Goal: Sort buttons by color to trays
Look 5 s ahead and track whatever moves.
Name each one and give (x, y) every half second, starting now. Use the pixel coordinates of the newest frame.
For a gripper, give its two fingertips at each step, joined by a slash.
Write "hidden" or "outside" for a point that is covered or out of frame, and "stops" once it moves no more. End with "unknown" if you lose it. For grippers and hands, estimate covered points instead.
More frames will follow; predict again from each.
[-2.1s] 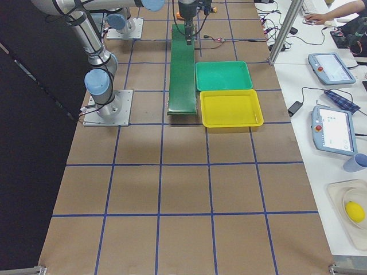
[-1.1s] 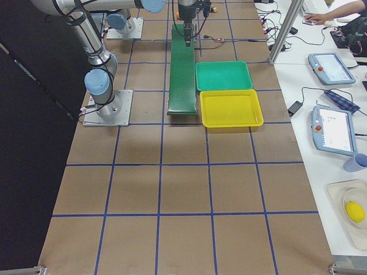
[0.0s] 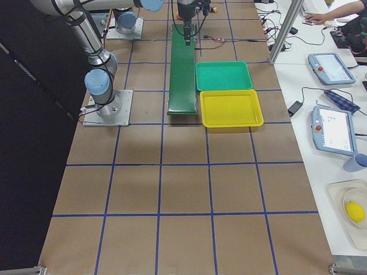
orange cylinder with white print: (180, 15) (180, 15) (180, 15) (180, 15) (180, 17) (181, 19) (181, 26) (181, 28) (181, 30) (181, 31) (181, 33)
robot's left gripper: outside/(186, 0) (184, 8)/(180, 13) (183, 15)/(179, 19) (182, 18)/(180, 20) (186, 15)/(182, 17) (186, 21)/(180, 22) (183, 27)/(177, 28) (189, 21)/(178, 24) (187, 2)/(180, 5) outside outside

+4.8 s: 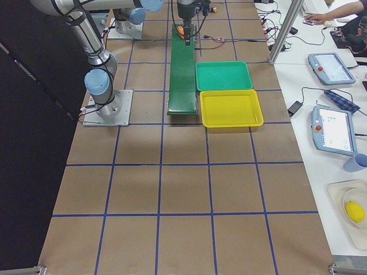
orange cylinder with white print: (181, 32) (181, 34) (181, 36) (181, 37) (181, 39) (181, 41) (181, 43) (182, 44) (182, 46) (182, 48) (182, 49)
robot's left gripper: outside outside/(190, 2) (190, 1)/(190, 5) outside outside (191, 6)/(186, 7) (188, 17)/(183, 18) (188, 26)/(182, 28) (192, 18)/(181, 22) (188, 4)/(182, 8) (187, 2)/(185, 7)

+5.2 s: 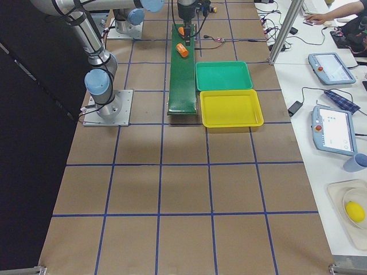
orange cylinder with white print: (182, 50) (182, 52) (182, 53) (182, 56) (182, 58) (182, 59) (182, 61) (182, 63) (182, 65) (182, 67) (182, 69)
plain orange cylinder: (183, 32) (183, 34) (183, 35) (183, 37) (183, 40) (183, 42) (183, 43) (183, 44) (183, 46) (183, 48) (183, 50)
green push button: hidden hidden hidden hidden hidden (181, 28) (181, 29) (181, 31) (181, 33) (181, 35) (181, 37)
robot's left gripper: (186, 5)/(185, 9) (187, 7)/(187, 12) (189, 9)/(189, 11) (187, 2)/(187, 4) (188, 9)/(188, 11) (182, 22)/(182, 25) (180, 26)/(180, 30) (187, 12)/(188, 18) (192, 2)/(195, 7) (195, 3)/(199, 7) (194, 7)/(198, 11)

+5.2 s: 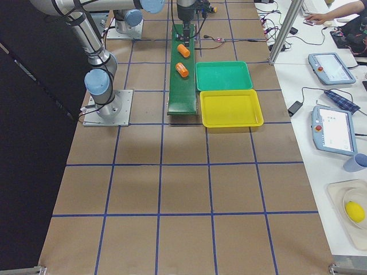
orange cylinder with white print: (182, 70) (182, 72) (182, 74) (182, 75) (182, 77) (182, 79) (182, 82) (182, 84) (182, 86) (182, 88) (183, 90)
plain orange cylinder: (183, 50) (183, 52) (183, 54) (183, 56) (183, 58) (183, 59) (183, 61) (183, 63) (183, 65) (183, 66) (183, 69)
green push button: (181, 37) (181, 39) (181, 40) (181, 42) (181, 43) (181, 44) (181, 47) (181, 48) (181, 50) (181, 51) (181, 54)
green push button: hidden hidden hidden hidden hidden hidden (181, 27) (181, 31) (181, 33) (181, 35) (181, 36)
robot's left gripper: (193, 8)/(197, 12) (192, 10)/(197, 14) (194, 13)/(197, 15) (194, 12)/(196, 14) (190, 10)/(192, 13) (183, 16)/(183, 19) (178, 26)/(177, 29) (182, 29)/(181, 33) (186, 21)/(183, 28) (193, 3)/(193, 9) outside/(202, 5)

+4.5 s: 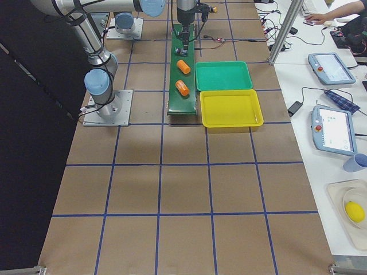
orange cylinder with white print: (182, 88) (183, 90) (184, 92) (185, 94) (185, 97) (185, 100) (185, 102) (186, 104) (188, 106) (188, 114) (189, 122)
plain orange cylinder: (183, 66) (183, 69) (183, 71) (183, 73) (183, 76) (183, 78) (183, 80) (183, 83) (183, 85) (183, 88) (183, 90)
green push button: (181, 52) (181, 54) (181, 56) (181, 58) (181, 60) (181, 62) (181, 64) (181, 66) (181, 68) (181, 70) (181, 72)
green push button: (181, 35) (181, 37) (182, 38) (182, 40) (182, 42) (182, 43) (182, 45) (182, 47) (182, 49) (182, 51) (182, 53)
robot's left gripper: (194, 2)/(194, 8) outside/(202, 5) (205, 5)/(203, 11) (202, 9)/(200, 14) (200, 8)/(199, 10) (193, 13)/(193, 15) (184, 25)/(184, 28) (182, 31)/(182, 33) (189, 22)/(189, 28) (197, 5)/(198, 11) outside/(209, 4)

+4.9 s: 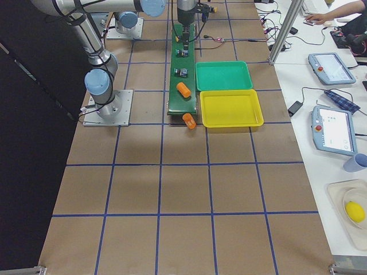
orange cylinder with white print: (189, 121) (195, 130) (200, 139) stops
plain orange cylinder: (183, 90) (183, 92) (183, 94) (183, 96) (183, 98) (184, 100) (184, 103) (184, 105) (184, 108) (184, 117) (184, 134)
green push button: (181, 72) (181, 74) (181, 76) (181, 78) (181, 80) (180, 82) (184, 81) (199, 74) (210, 70) (213, 72) (210, 78)
green push button: (182, 53) (182, 55) (182, 56) hidden hidden hidden hidden (182, 66) (182, 67) (182, 69) (182, 71)
yellow push button: (181, 38) (181, 40) (181, 41) hidden hidden hidden hidden (181, 50) (181, 51) stops
yellow push button: (212, 10) (212, 10) (212, 10) (210, 8) (209, 7) (203, 8) (192, 13) (184, 21) hidden hidden hidden
robot's left gripper: outside/(208, 4) (215, 4)/(212, 10) (214, 11)/(210, 16) (210, 13)/(207, 17) (207, 10)/(205, 13) (201, 10)/(200, 13) (190, 16)/(190, 18) (179, 25)/(179, 28) (179, 29)/(180, 32) (181, 32)/(181, 36) (185, 25)/(185, 31)
robot's right gripper: (187, 38)/(186, 49) (187, 38)/(186, 49) (182, 51)/(181, 62) (180, 63)/(180, 74) (183, 69)/(183, 79) (181, 75)/(181, 85) (180, 81)/(180, 86) (195, 73)/(195, 78) (212, 69)/(212, 73) (212, 67)/(213, 75) (206, 65)/(209, 75)

